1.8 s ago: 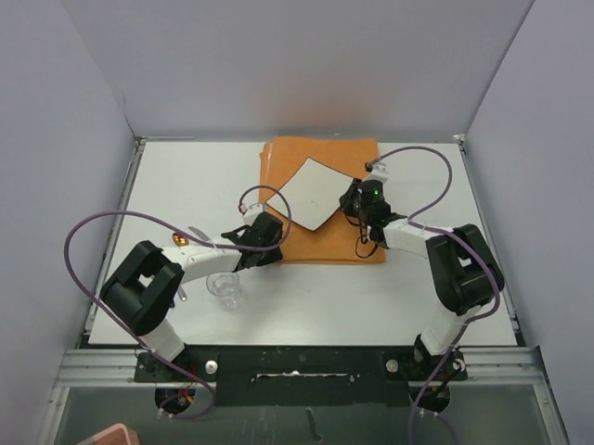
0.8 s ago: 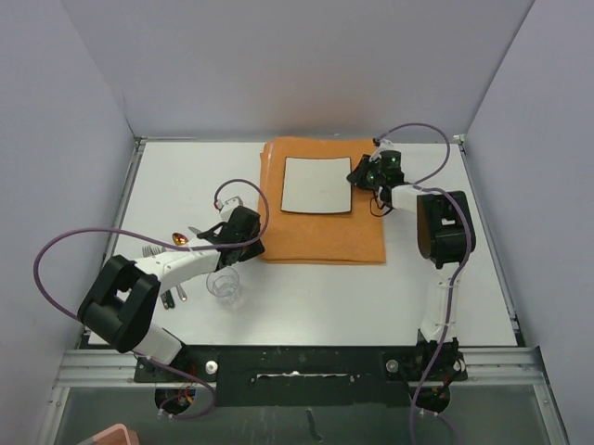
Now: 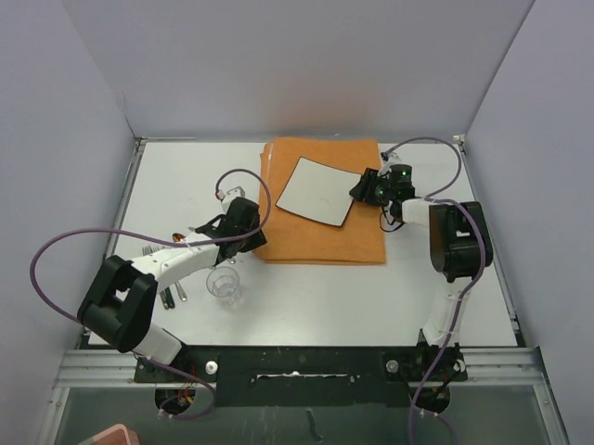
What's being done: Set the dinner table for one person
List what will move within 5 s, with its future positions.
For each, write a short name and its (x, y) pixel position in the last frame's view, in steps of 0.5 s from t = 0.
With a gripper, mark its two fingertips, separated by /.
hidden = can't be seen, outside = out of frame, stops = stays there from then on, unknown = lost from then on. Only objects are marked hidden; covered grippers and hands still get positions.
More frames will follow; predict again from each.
orange cloth placemat: (321, 201) (321, 201) (321, 201) (320, 202) (313, 211) (305, 227) stops
square white plate: (318, 191) (318, 191) (318, 191) (318, 192) (313, 199) (307, 217) stops
robot's left gripper: (257, 241)/(263, 238) (255, 225)/(257, 224) (242, 219)/(243, 219) (239, 220)/(240, 220) (236, 220)/(237, 220) (233, 220)/(234, 219) (246, 230)/(247, 230) (254, 218)/(260, 216) (256, 211)/(264, 209) (261, 218)/(266, 216) (262, 216)/(266, 215)
robot's right gripper: (352, 192)/(362, 194) (332, 203)/(334, 203) (334, 242)/(336, 241) (323, 246)/(324, 246) (300, 257)/(302, 257) (291, 275)/(293, 274) (317, 221)/(319, 221) (339, 231)/(353, 233) (346, 232)/(350, 232) (354, 241)/(356, 242) (356, 252)/(357, 252)

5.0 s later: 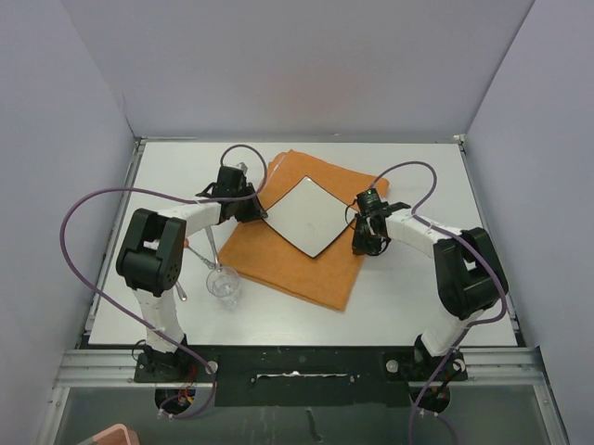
square white plate: (309, 217) (310, 215) (314, 217) (321, 219) (320, 220) (321, 220) (322, 220) (326, 222) stops
robot's left gripper: (262, 216)/(266, 214) (263, 212)/(266, 210) (267, 219)/(270, 218) (274, 223)/(277, 222) (273, 222)/(276, 221) (272, 221)/(276, 220) (273, 223)/(277, 222) (284, 234)/(288, 233) (283, 235)/(288, 234) (272, 206)/(273, 205) (296, 269)/(298, 269)
robot's right gripper: (356, 252)/(357, 252) (353, 245)/(355, 245) (361, 226)/(362, 226) (369, 223)/(371, 223) (363, 248)/(365, 248) (362, 248)/(364, 248) (363, 246)/(365, 246) (365, 244)/(366, 245) (365, 241)/(368, 242) (370, 198)/(371, 198) (352, 188)/(354, 188)

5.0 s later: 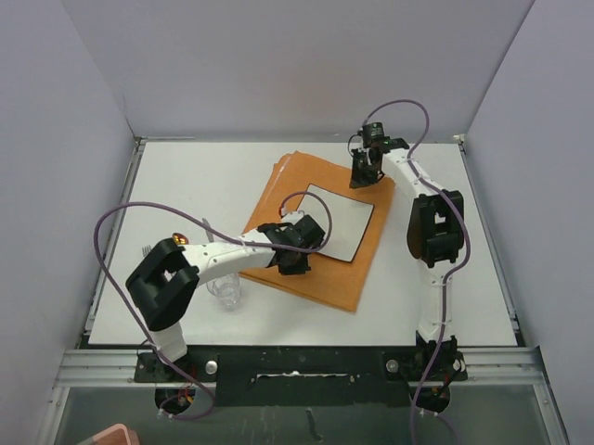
orange cloth placemat: (312, 230) (312, 230) (315, 234) (327, 240) (321, 241) stops
square white plate: (329, 223) (329, 223) (335, 228) (332, 240) (318, 244) stops
robot's left gripper: (297, 271)/(299, 271) (300, 278)/(302, 278) (300, 271)/(301, 271) (286, 260)/(287, 260) (275, 238)/(276, 238) (269, 245)/(271, 245) (255, 300)/(256, 300) (267, 288)/(268, 288) (250, 265)/(253, 265) (231, 267)/(238, 265) (232, 269)/(240, 267)
robot's right gripper: (352, 186)/(354, 187) (360, 198)/(362, 198) (368, 213)/(369, 214) (380, 253)/(382, 254) (355, 270)/(357, 270) (359, 248)/(362, 249) (353, 270)/(355, 270) (347, 288)/(348, 287) (346, 292)/(348, 291) (349, 282)/(351, 282) (350, 268)/(352, 268)

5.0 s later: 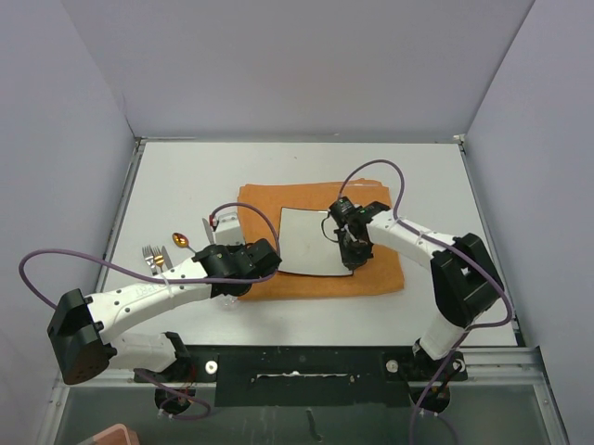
robot's left gripper: (232, 269)/(240, 267) (236, 265)/(248, 262) (237, 263)/(250, 260) (236, 261)/(249, 259) (231, 261)/(243, 258) (232, 259)/(248, 257) (205, 264)/(234, 261) (178, 295)/(192, 290) (200, 283)/(219, 276) (201, 280)/(219, 273) (198, 293)/(213, 286)
robot's right gripper: (350, 268)/(352, 268) (345, 273)/(347, 272) (345, 280)/(347, 280) (345, 284)/(347, 283) (346, 269)/(348, 269) (344, 236)/(364, 229) (351, 242)/(375, 231) (353, 245)/(374, 237) (358, 245)/(378, 237) (362, 245)/(382, 237) (362, 243)/(383, 235)

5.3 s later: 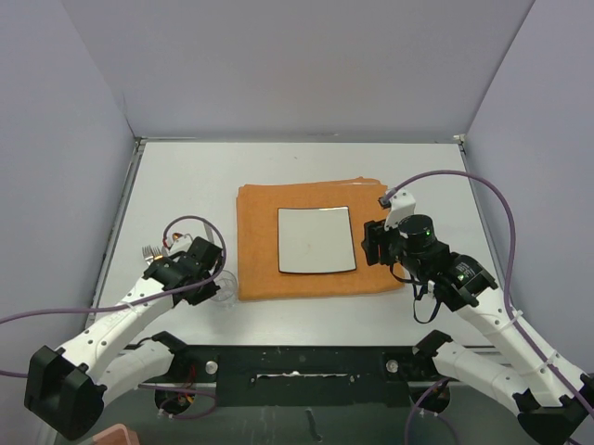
clear drinking glass: (222, 286) (242, 277) (261, 267) (284, 255) (314, 233) (317, 235) (318, 236) (320, 237) (324, 238) (333, 232) (350, 213)
robot's left gripper: (207, 295)/(209, 295) (208, 264)/(210, 263) (229, 254)/(231, 253) (267, 254)/(269, 254) (301, 234)/(303, 234) (304, 236)/(306, 236) (304, 236)/(306, 236) (305, 237)/(307, 237) (300, 234)/(316, 233) (285, 201)/(310, 204) (204, 216)/(231, 214)
robot's right gripper: (363, 243)/(383, 235) (363, 242)/(383, 236) (353, 241)/(372, 235) (337, 245)/(353, 237) (330, 248)/(346, 241) (329, 244)/(344, 239) (326, 238)/(341, 234) (327, 237)/(338, 234) (334, 236)/(337, 235) (346, 232)/(349, 231) (368, 211)/(371, 211)

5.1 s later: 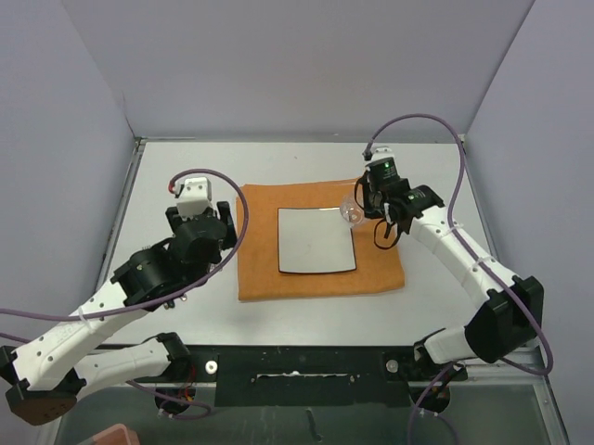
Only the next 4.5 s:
clear drinking glass: (353, 210) (369, 201) (372, 190) (371, 197) (369, 194) (371, 190) (373, 188) (372, 187) (372, 187) hidden
robot's left gripper: (203, 223)/(230, 220) (206, 246)/(232, 244) (209, 245)/(234, 244) (207, 245)/(232, 244) (203, 246)/(228, 245) (201, 247)/(226, 245) (198, 247)/(224, 245) (196, 246)/(223, 245) (180, 238)/(213, 235) (132, 254)/(165, 237)
robot's right gripper: (369, 208)/(373, 208) (381, 197)/(384, 197) (384, 189)/(387, 189) (383, 197)/(386, 198) (381, 192)/(384, 192) (383, 190)/(386, 190) (387, 187)/(390, 188) (382, 181)/(398, 183) (367, 163)/(381, 164) (338, 193)/(341, 192)

